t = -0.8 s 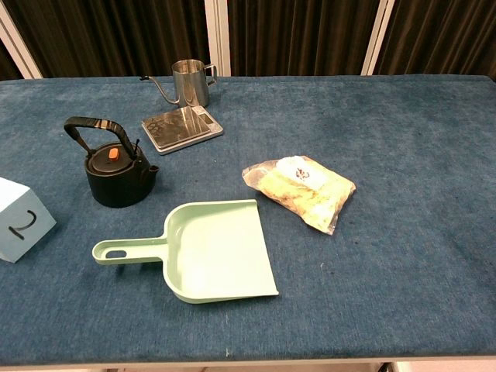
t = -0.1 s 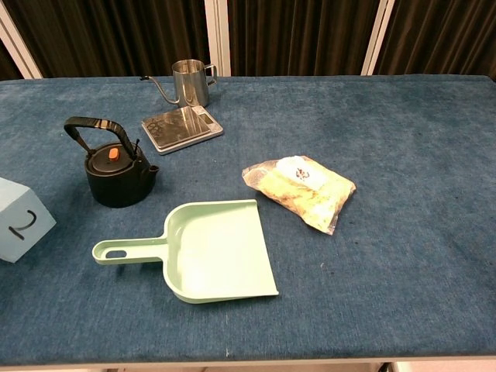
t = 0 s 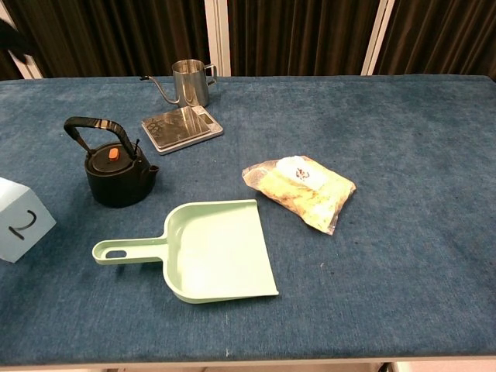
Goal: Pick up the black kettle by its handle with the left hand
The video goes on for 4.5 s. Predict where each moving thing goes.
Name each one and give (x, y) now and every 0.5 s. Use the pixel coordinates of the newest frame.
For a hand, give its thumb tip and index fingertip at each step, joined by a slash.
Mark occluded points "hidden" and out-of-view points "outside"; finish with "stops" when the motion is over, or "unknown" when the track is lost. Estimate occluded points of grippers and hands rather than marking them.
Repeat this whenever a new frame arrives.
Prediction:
black kettle: (117, 167) (117, 167) (117, 167) (117, 167) (120, 168) (121, 167) (113, 159) (81, 140) (57, 124) (40, 119)
left robot hand: (0, 112)/(26, 62) (102, 154)/(130, 106) (108, 173)/(126, 138) (110, 183)/(114, 153) (138, 169)/(111, 152) (155, 151)/(105, 147) (146, 121)/(91, 132) (112, 87)/(63, 97) (77, 81)/(39, 81) (67, 80)/(26, 78)

